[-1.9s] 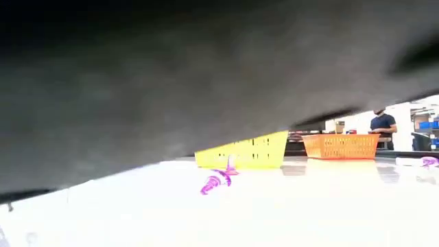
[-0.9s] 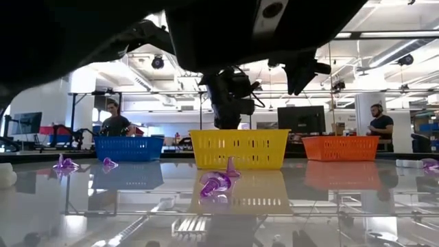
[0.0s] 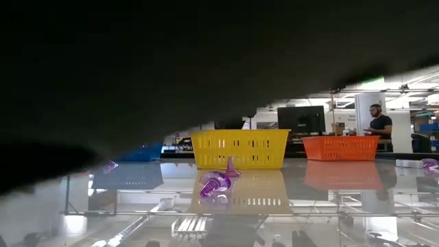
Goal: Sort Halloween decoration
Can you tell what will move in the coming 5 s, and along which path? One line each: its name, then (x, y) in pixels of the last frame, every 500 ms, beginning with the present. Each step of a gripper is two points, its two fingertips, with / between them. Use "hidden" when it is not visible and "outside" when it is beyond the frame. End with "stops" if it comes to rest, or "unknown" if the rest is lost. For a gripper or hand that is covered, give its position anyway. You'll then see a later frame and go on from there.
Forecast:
robot's left gripper: (240, 150)/(242, 149) (240, 154)/(241, 153) (239, 154)/(240, 154) (240, 154)/(241, 154) (240, 150)/(241, 150) (239, 132)/(239, 132) (218, 121)/(218, 121) (215, 131)/(214, 130) (221, 133)/(219, 133) (230, 131)/(225, 131) (224, 145)/(219, 146)

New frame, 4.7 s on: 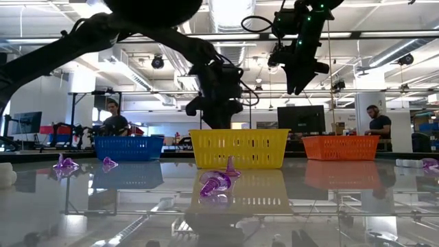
robot's left gripper: (227, 135)/(223, 135) (229, 145)/(225, 145) (233, 145)/(230, 145) (234, 151)/(231, 151) (234, 151)/(232, 151) (233, 156)/(233, 156) (235, 156)/(235, 156) (234, 154)/(234, 154) (234, 155)/(234, 155) (238, 145)/(238, 145) (238, 144)/(238, 144)

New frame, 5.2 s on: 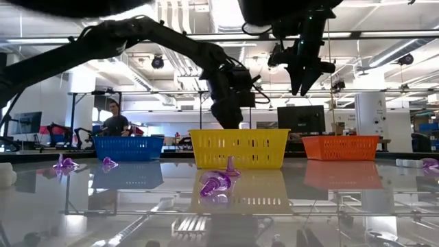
robot's left gripper: (239, 141)/(239, 141) (225, 134)/(225, 134) (220, 134)/(220, 134) (227, 132)/(226, 132) (226, 133)/(224, 133) (232, 132)/(229, 132) (230, 144)/(227, 144) (234, 145)/(230, 146) (225, 143)/(223, 144) (207, 129)/(206, 129) (188, 118)/(188, 118)
robot's right gripper: (295, 95)/(302, 96) (296, 96)/(302, 96) (296, 96)/(301, 96) (296, 96)/(300, 96) (296, 95)/(300, 96) (296, 95)/(300, 96) (296, 95)/(300, 96) (296, 95)/(300, 96) (293, 95)/(298, 95) (277, 100)/(280, 103) (260, 119)/(260, 121)

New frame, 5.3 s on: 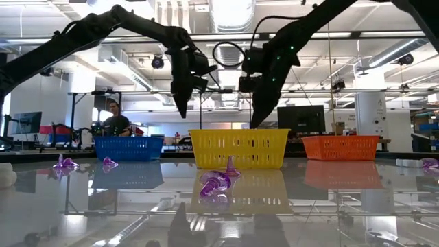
robot's left gripper: (182, 117)/(182, 116) (180, 118)/(180, 118) (183, 118)/(183, 118) (183, 118)/(184, 118) (184, 118)/(184, 118) (183, 118)/(183, 118) (182, 118)/(182, 118) (179, 119)/(179, 119) (176, 119)/(176, 118) (175, 115)/(175, 114) (179, 107)/(180, 107)
robot's right gripper: (253, 130)/(252, 131) (242, 137)/(240, 138) (239, 152)/(239, 152) (240, 159)/(241, 159) (240, 156)/(240, 156) (249, 131)/(250, 131) (245, 122)/(245, 122) (246, 120)/(247, 120) (238, 117)/(242, 122) (238, 118)/(244, 123) (258, 112)/(263, 116)

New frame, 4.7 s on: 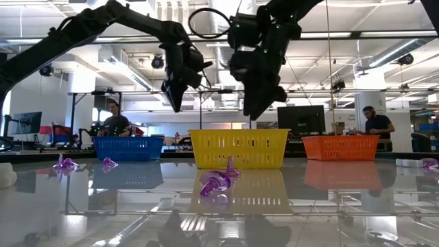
robot's left gripper: (176, 111)/(176, 110) (184, 99)/(184, 99) (167, 79)/(167, 78) (112, 74)/(111, 73) (72, 85)/(70, 83) (22, 107)/(18, 104) (4, 116)/outside outside outside outside outside
robot's right gripper: (248, 115)/(254, 120) (266, 114)/(270, 118) (282, 113)/(286, 116) (282, 113)/(288, 116) (287, 113)/(294, 116) (288, 111)/(295, 114) (286, 101)/(294, 105) (286, 100)/(294, 104) (286, 100)/(294, 104) (287, 100)/(295, 104) (290, 90)/(298, 94)

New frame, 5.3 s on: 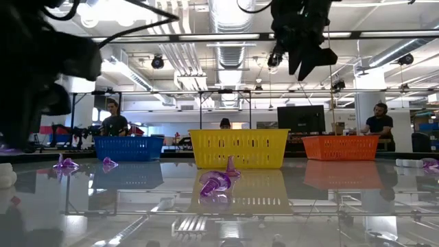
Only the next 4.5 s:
translucent purple witch hat: (9, 149) (132, 123) (165, 115) (202, 89) (230, 91) (251, 89) (259, 89) (268, 90) (279, 100) (282, 93)
robot's left gripper: (20, 144)/(20, 144) (139, 119)/(139, 119) (170, 110)/(170, 110) (206, 84)/(206, 84) (230, 89)/(230, 89) (251, 85)/(251, 85) (261, 83)/(261, 83) (267, 82)/(267, 82) (280, 93)/(280, 93) (283, 83)/(283, 83)
robot's right gripper: (292, 74)/(300, 80) (291, 59)/(298, 67) (290, 44)/(297, 53) (290, 38)/(298, 46) (293, 36)/(301, 44) (296, 43)/(304, 48) (312, 57)/(321, 58) (316, 64)/(327, 65) (313, 60)/(324, 62) (308, 60)/(318, 61)

